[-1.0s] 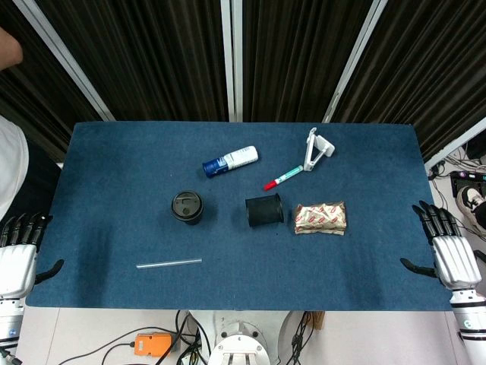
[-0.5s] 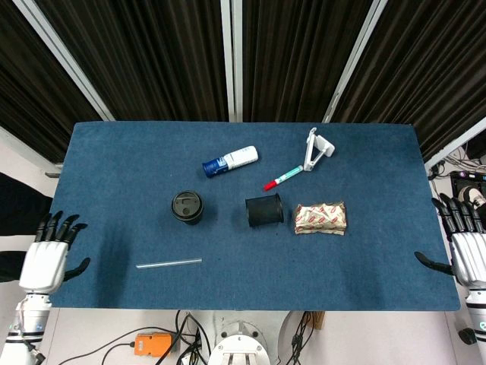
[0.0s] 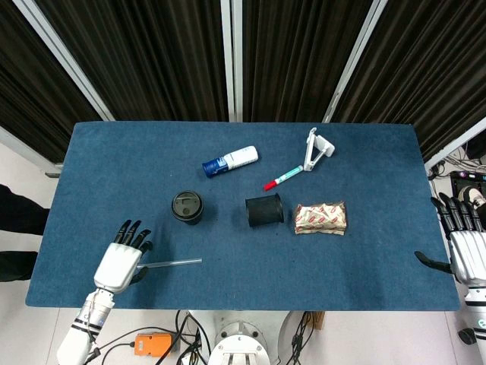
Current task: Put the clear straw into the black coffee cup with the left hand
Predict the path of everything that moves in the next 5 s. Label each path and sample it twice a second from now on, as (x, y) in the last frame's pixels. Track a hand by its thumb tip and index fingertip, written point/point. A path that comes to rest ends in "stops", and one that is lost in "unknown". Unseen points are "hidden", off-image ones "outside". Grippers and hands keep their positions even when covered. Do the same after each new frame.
clear straw: (169, 264) (169, 264) (169, 264) (169, 263) (157, 247) (145, 206) (173, 184) (180, 189) (181, 192) (181, 196) (185, 208)
left robot hand: (146, 268)/(150, 243) (174, 262)/(178, 246) (175, 259)/(179, 248) (174, 260)/(179, 248) (160, 249)/(163, 234) (147, 210)/(144, 200) (175, 188)/(168, 175) (181, 192)/(176, 180) (181, 195)/(177, 183) (181, 199)/(177, 188) (177, 203)/(171, 172)
right robot hand: (415, 252)/(431, 198) (414, 252)/(430, 198) (415, 253)/(431, 199) (413, 253)/(429, 200) (409, 257)/(423, 204) (400, 266)/(408, 213) (401, 266)/(408, 213) (400, 266)/(408, 213) (401, 266)/(409, 214) (402, 266)/(411, 214) (404, 265)/(413, 212)

